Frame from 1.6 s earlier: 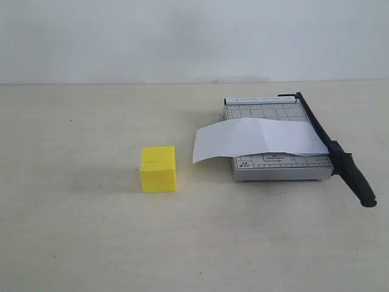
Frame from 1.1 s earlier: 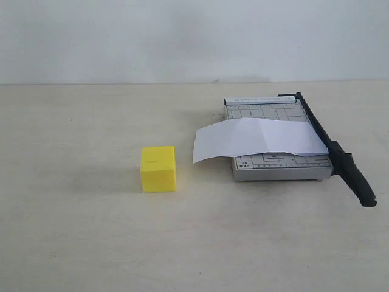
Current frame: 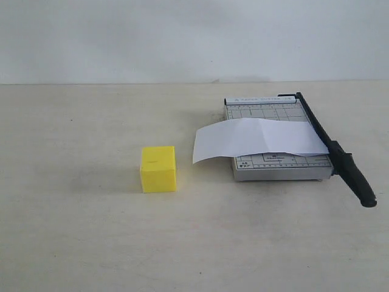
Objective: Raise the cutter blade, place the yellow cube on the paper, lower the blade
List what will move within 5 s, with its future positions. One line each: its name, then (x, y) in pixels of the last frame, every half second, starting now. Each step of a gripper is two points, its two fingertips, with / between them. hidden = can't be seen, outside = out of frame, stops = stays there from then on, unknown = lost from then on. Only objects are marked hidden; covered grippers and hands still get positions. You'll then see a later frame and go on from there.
black cutter blade arm: (339, 155) (339, 155) (339, 155) (339, 155) (339, 155) (339, 155) (340, 153) (341, 152) (344, 135) (348, 107) (348, 106)
right gripper: outside outside outside (370, 164)/(368, 141) (345, 165)/(347, 140) (335, 181)/(330, 156) (338, 179)/(327, 156) (341, 177)/(325, 155) (346, 153)/(329, 130) (351, 111)/(336, 87) (327, 91)/(326, 67)

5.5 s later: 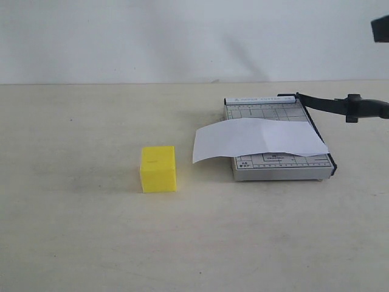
left gripper: outside outside outside outside outside outside outside (158, 129)/(157, 124) (256, 146)/(255, 142) (286, 142)/(285, 139) (278, 151)/(277, 148)

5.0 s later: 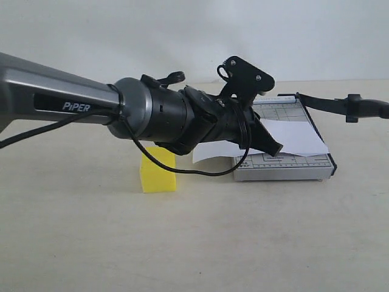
white paper strip: (258, 139) (260, 137) (260, 137) (260, 137) (272, 138) (283, 139) stops
left gripper: (278, 151)/(277, 148) (269, 166)/(268, 162) (278, 152)/(277, 148) (273, 165)/(272, 161) (284, 165)/(283, 161) (295, 167)/(294, 163) (298, 137)/(297, 133) (243, 127)/(236, 116) (186, 127)/(172, 110) (176, 144)/(161, 127) (183, 142)/(171, 125)

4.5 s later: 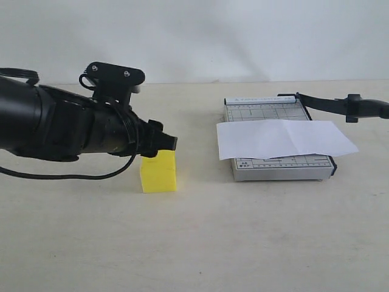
yellow cube: (158, 169) (158, 169) (158, 169) (158, 169) (158, 169) (161, 166) (167, 154) (172, 142) (210, 131) (257, 120) (268, 120)
left gripper: (176, 144)/(161, 127) (183, 142)/(171, 125) (191, 140)/(182, 124) (192, 149)/(184, 134) (192, 163)/(185, 148) (199, 150)/(191, 136) (201, 140)/(190, 125) (203, 130)/(189, 115) (243, 123)/(229, 105) (293, 116)/(280, 97) (306, 120)/(293, 100)

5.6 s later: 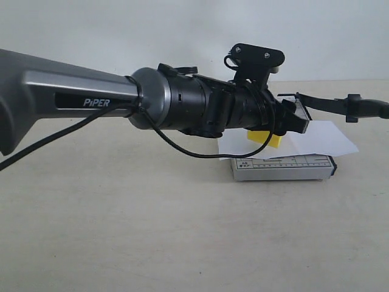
left gripper: (306, 127)/(294, 106) (308, 127)/(296, 107) (307, 131)/(297, 111) (309, 124)/(299, 106) (310, 80)/(299, 59) (265, 58)/(237, 26) (137, 64)/(83, 41) outside outside outside outside

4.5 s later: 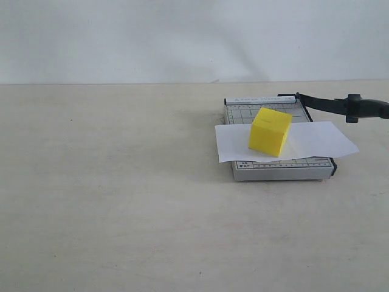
right gripper: outside outside outside outside outside outside outside (359, 102)/(350, 60) (353, 111)/(345, 67) (360, 116)/(342, 76) (367, 121)/(339, 85)

